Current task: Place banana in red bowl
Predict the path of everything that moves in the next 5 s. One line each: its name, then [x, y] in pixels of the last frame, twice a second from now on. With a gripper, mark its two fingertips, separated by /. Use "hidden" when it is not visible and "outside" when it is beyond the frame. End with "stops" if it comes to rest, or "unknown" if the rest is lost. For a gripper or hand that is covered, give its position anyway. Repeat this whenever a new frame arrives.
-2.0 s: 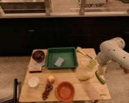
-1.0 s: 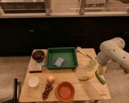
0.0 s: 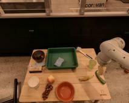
robot's right gripper: [100, 73]/[96, 59] [100, 73]/[96, 59] [100, 73]/[96, 59] [100, 73]/[96, 59] [100, 73]/[96, 59] [100, 73]/[96, 59] [100, 73]/[96, 59] [100, 73]/[96, 59] [100, 73]/[96, 59] [97, 74]/[93, 59] [92, 75]/[89, 61]

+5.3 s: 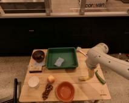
robot's right gripper: [90, 75]/[86, 61] [89, 75]/[85, 61] [90, 73]/[85, 60] [89, 73]/[84, 60] [89, 73]/[83, 60] [88, 72]/[83, 60] [88, 72]/[82, 59] [88, 72]/[82, 59] [88, 73]/[82, 60] [89, 74]/[84, 62] [89, 75]/[84, 63]

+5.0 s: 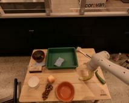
robot's right gripper: [89, 75]/[84, 63] [89, 76]/[84, 64] [88, 77]/[84, 65] [88, 78]/[84, 65] [88, 78]/[84, 66] [87, 78]/[84, 66] [87, 79]/[84, 66] [87, 79]/[83, 67] stops

